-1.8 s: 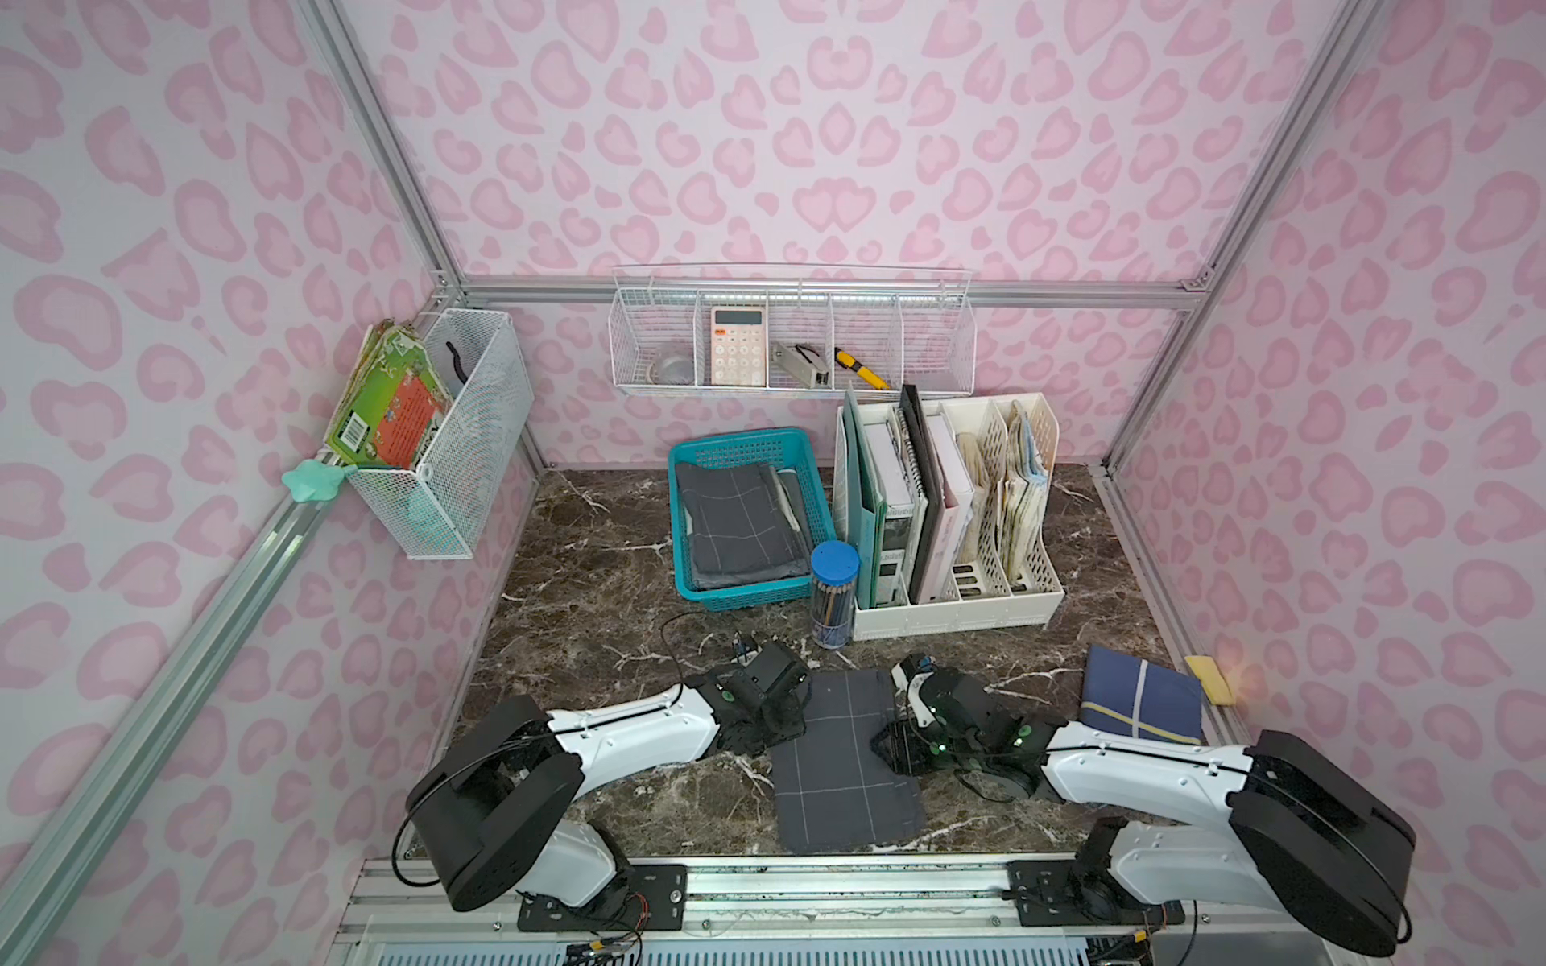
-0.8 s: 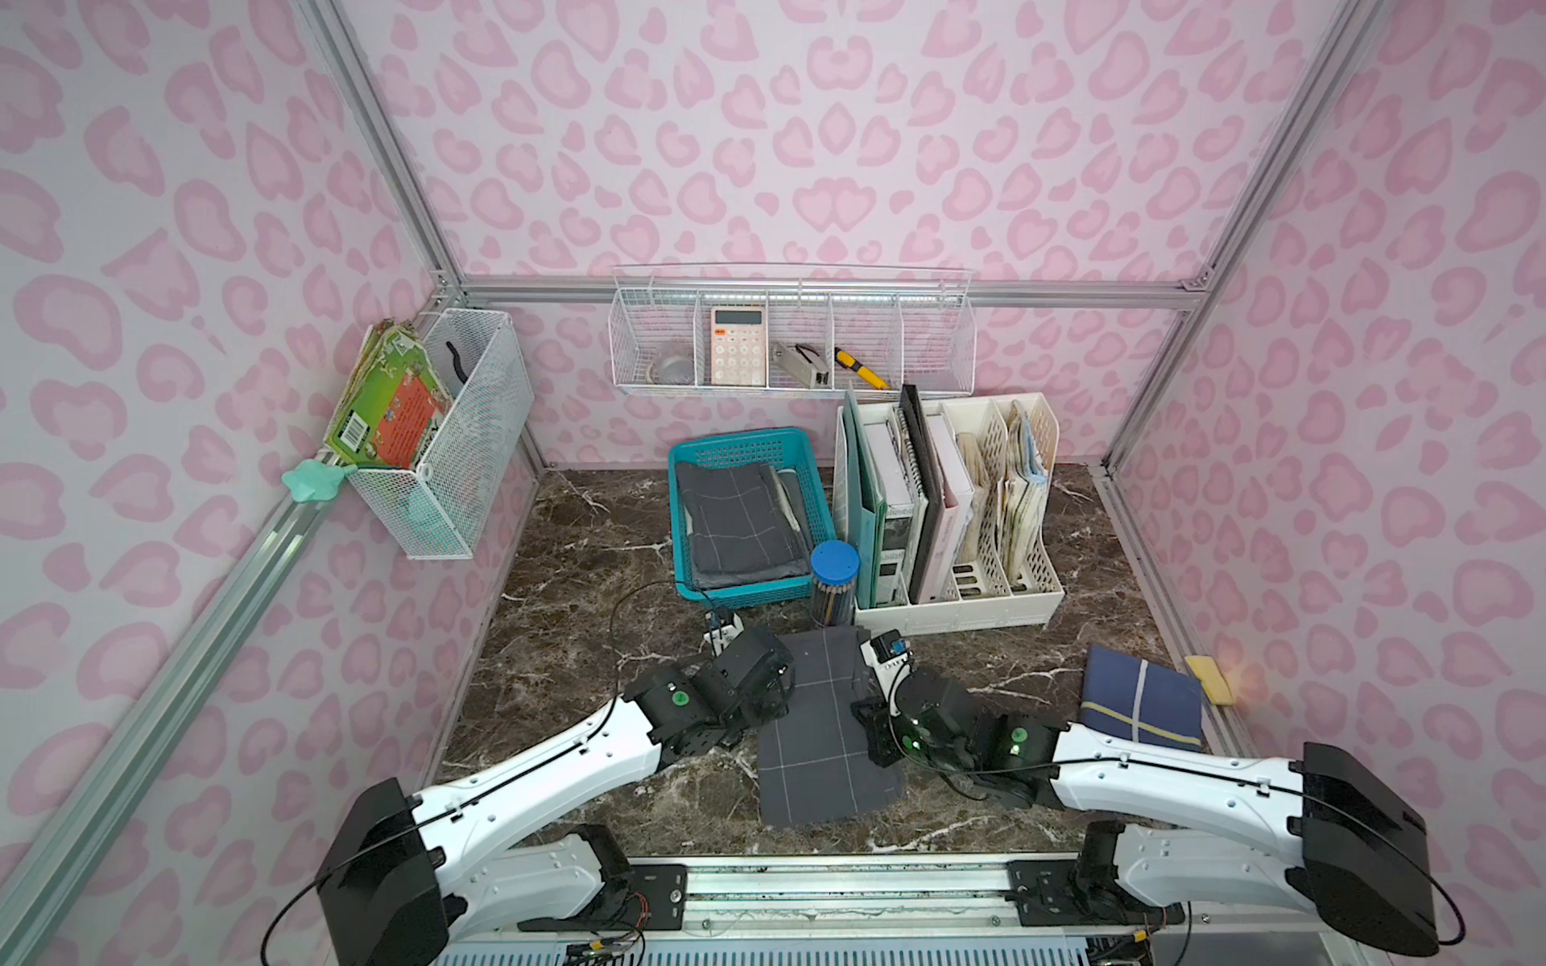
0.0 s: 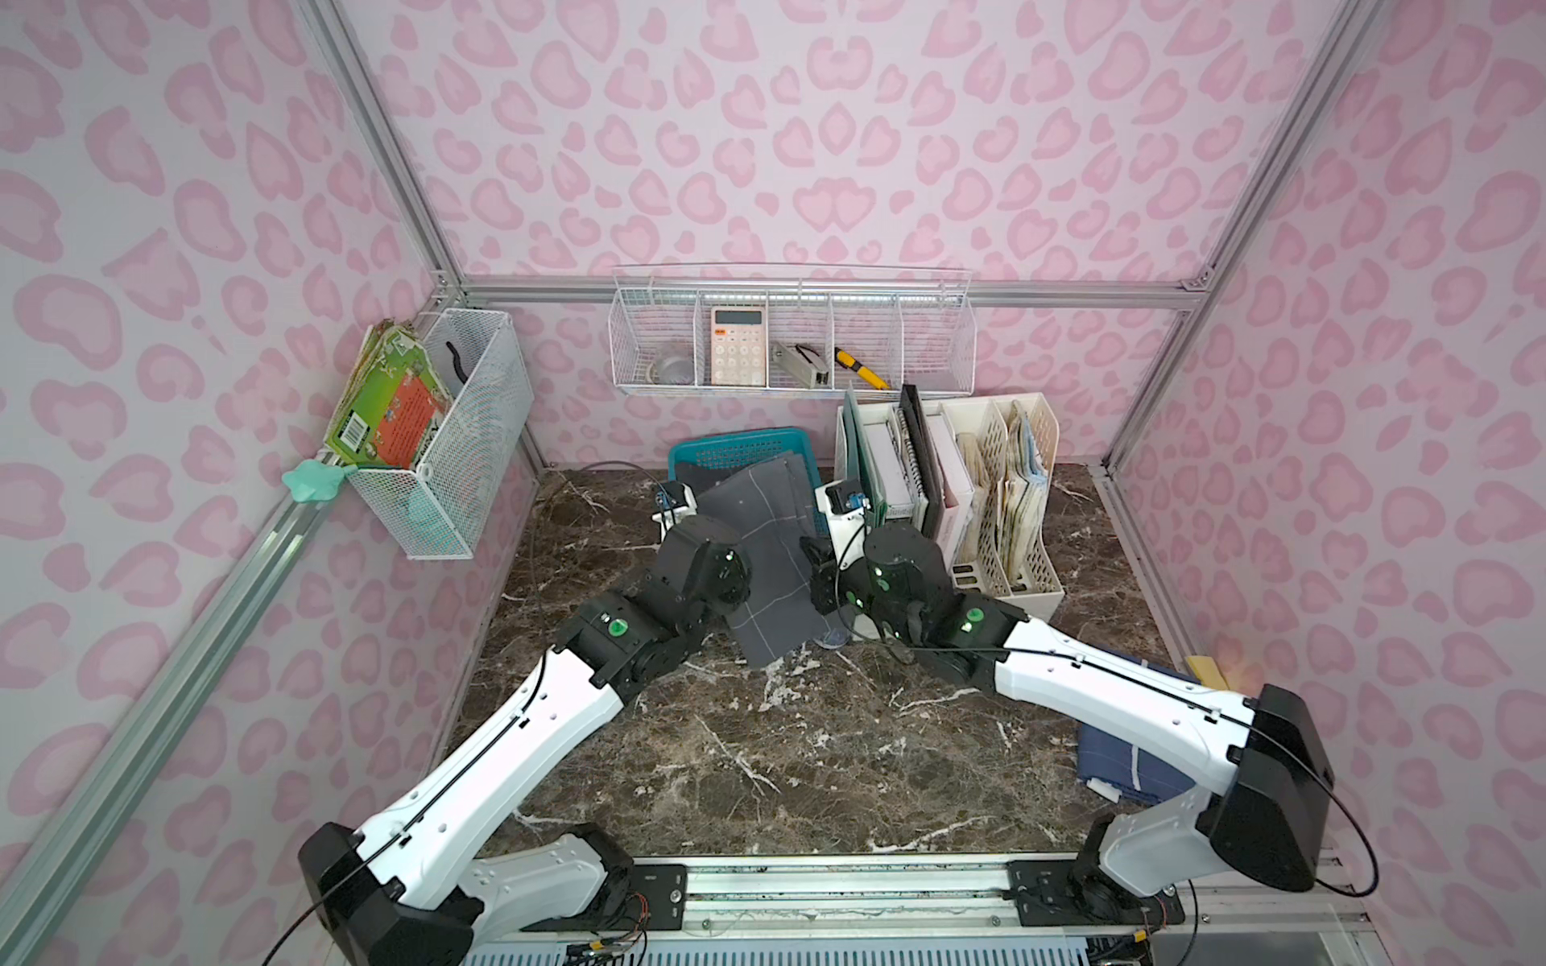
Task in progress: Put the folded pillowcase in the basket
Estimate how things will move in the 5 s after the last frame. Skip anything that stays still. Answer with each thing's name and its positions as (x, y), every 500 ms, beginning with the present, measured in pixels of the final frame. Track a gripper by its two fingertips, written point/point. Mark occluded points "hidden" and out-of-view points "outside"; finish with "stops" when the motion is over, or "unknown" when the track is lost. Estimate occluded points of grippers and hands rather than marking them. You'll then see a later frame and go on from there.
dark grey checked pillowcase: (773, 558) (750, 510) (737, 482) (737, 483) (733, 491) (728, 501) (735, 508) stops
robot's left gripper: (714, 555)/(719, 554) (684, 487)/(688, 485) (673, 473)/(677, 471) (682, 474)/(686, 473) (681, 455)/(684, 453) (673, 465)/(677, 463) (687, 477)/(691, 476) (690, 483)/(693, 482) (678, 489)/(701, 477) (669, 493)/(702, 475) (666, 566)/(716, 543)
robot's right gripper: (803, 541)/(806, 539) (775, 467)/(778, 466) (750, 464)/(753, 463) (744, 464)/(747, 463) (743, 453)/(746, 452) (727, 475)/(730, 474) (747, 488)/(750, 487) (762, 489)/(765, 488) (744, 489)/(772, 480) (732, 466)/(767, 453) (792, 486)/(837, 469)

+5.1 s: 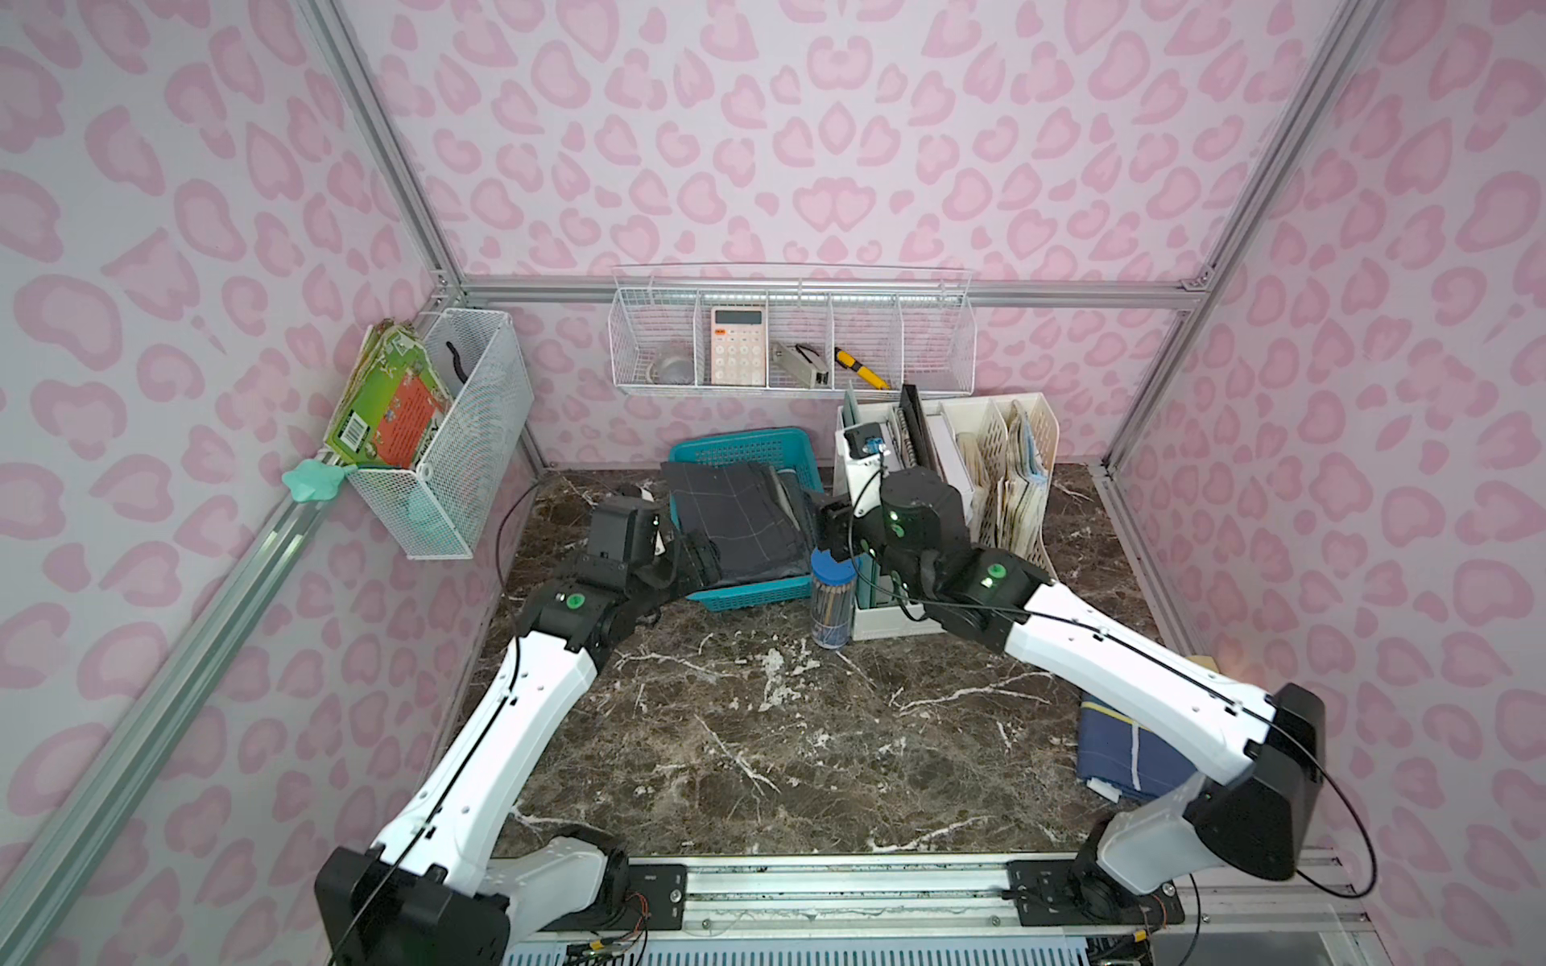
navy striped pillowcase: (1140, 729) (1140, 729) (1140, 729) (1138, 729) (1114, 727) (1035, 720) (1017, 720) (980, 727) (972, 729) (953, 735) (923, 737)
robot's left gripper: (667, 573)/(719, 550) (702, 636)/(758, 622) (705, 647)/(762, 632) (702, 653)/(762, 636) (699, 651)/(758, 634) (698, 650)/(758, 633) (712, 675)/(769, 656) (729, 707)/(783, 687) (743, 713)/(797, 693) (743, 730)/(795, 708) (755, 737)/(805, 717)
robot's right gripper: (805, 493)/(852, 476) (930, 551)/(987, 548) (1057, 623)/(1108, 653) (1068, 666)/(1109, 706) (1037, 661)/(1078, 697) (952, 672)/(997, 700) (962, 692)/(1011, 714) (878, 693)/(925, 705) (920, 701)/(970, 710) (885, 689)/(932, 698) (903, 727)/(950, 732)

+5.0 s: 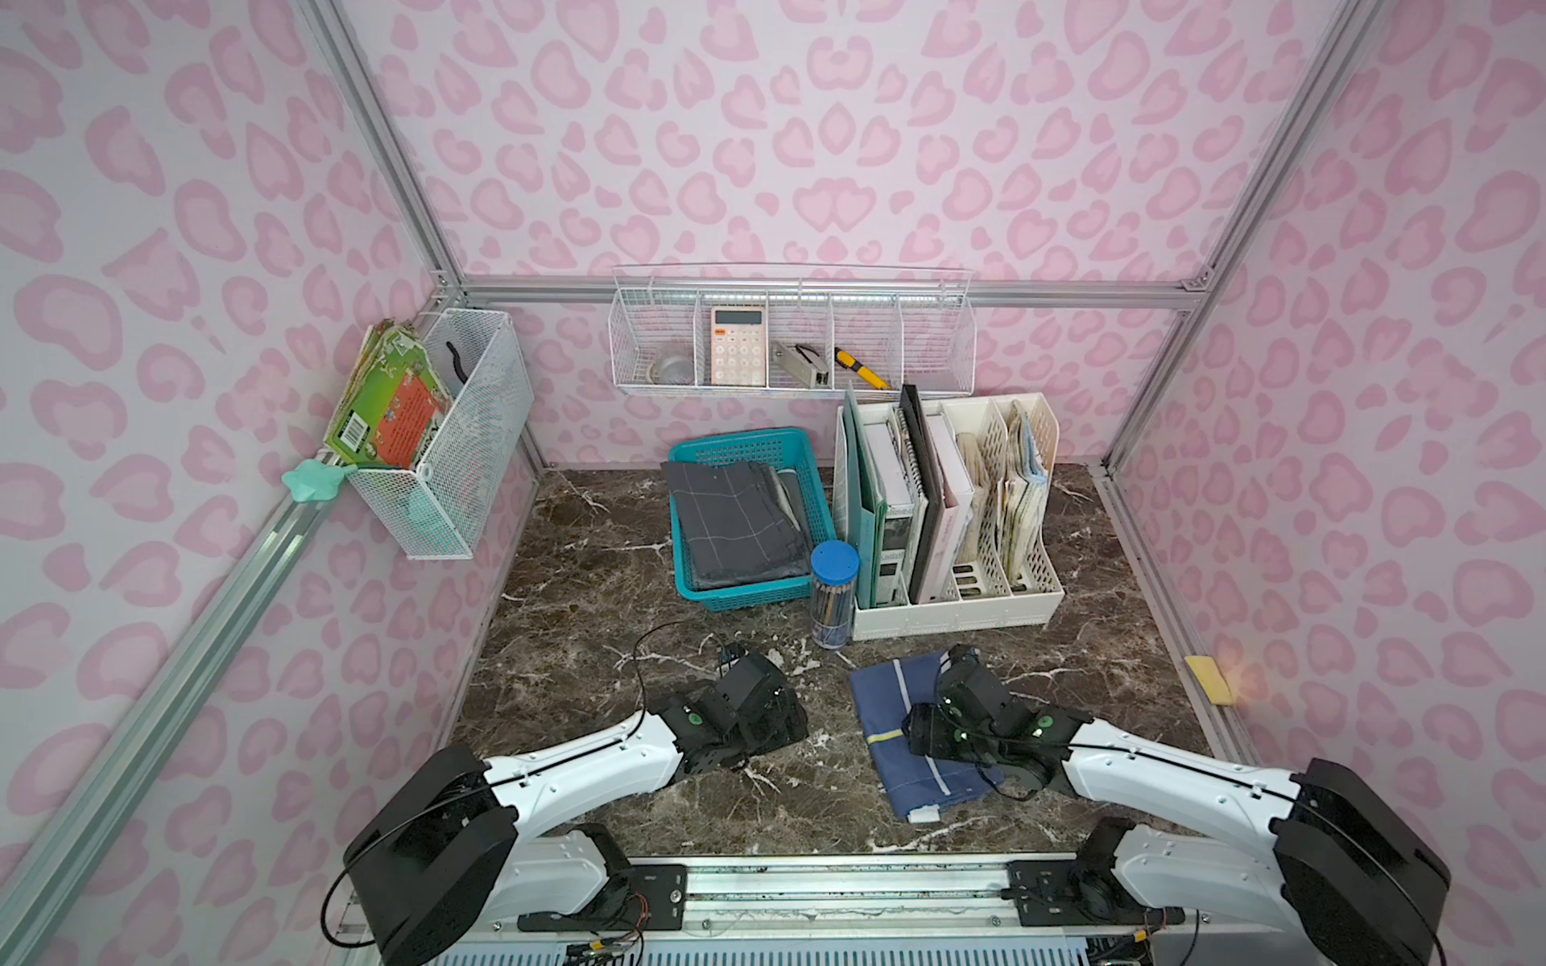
navy striped pillowcase: (923, 737) (901, 737) (903, 737) (871, 738) (862, 740) (856, 743) (823, 690) (768, 596) (730, 516) (716, 482) (724, 495)
robot's left gripper: (755, 737)/(805, 717) (771, 737)/(815, 720) (814, 725)/(852, 713) (789, 729)/(825, 716) (809, 718)/(829, 711) (810, 721)/(813, 720) (772, 673)/(775, 672) (706, 582)/(710, 581) (656, 500)/(659, 499) (653, 473)/(655, 472) (670, 484)/(672, 482)
robot's right gripper: (903, 727)/(950, 732) (904, 694)/(950, 702) (911, 720)/(951, 725) (907, 705)/(946, 709) (886, 724)/(913, 723) (890, 723)/(892, 722) (861, 671)/(863, 671) (805, 560)/(808, 559) (739, 457)/(742, 456) (735, 455)/(737, 454) (746, 472)/(748, 472)

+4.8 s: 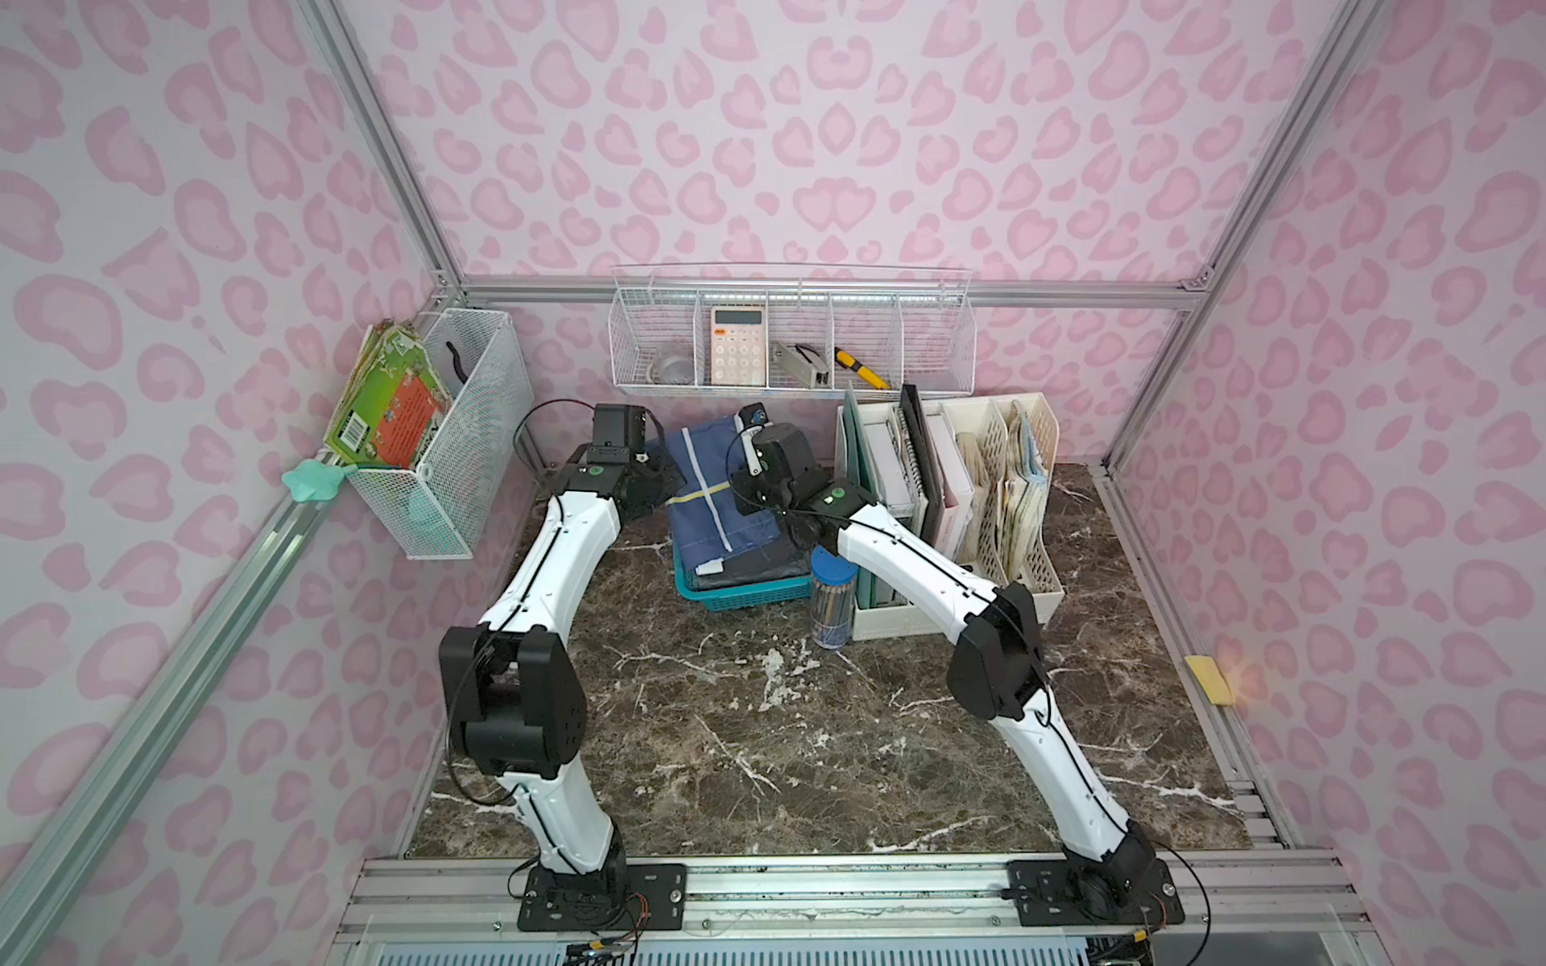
robot's left gripper: (664, 481)/(667, 479) (676, 495)/(678, 493) (691, 511)/(693, 509) (700, 507)/(704, 504) (671, 483)/(700, 467) (628, 536)/(677, 511) (585, 624)/(646, 590) (558, 632)/(619, 600) (558, 643)/(617, 618) (585, 623)/(641, 608) (583, 604)/(640, 590)
robot's right gripper: (741, 468)/(743, 467) (750, 486)/(752, 486) (760, 497)/(762, 497) (757, 487)/(781, 480) (735, 455)/(775, 441) (776, 458)/(832, 436) (900, 548)/(970, 530) (1040, 585)/(1114, 599) (1042, 613)/(1112, 627) (1038, 604)/(1106, 613) (1037, 587)/(1104, 596)

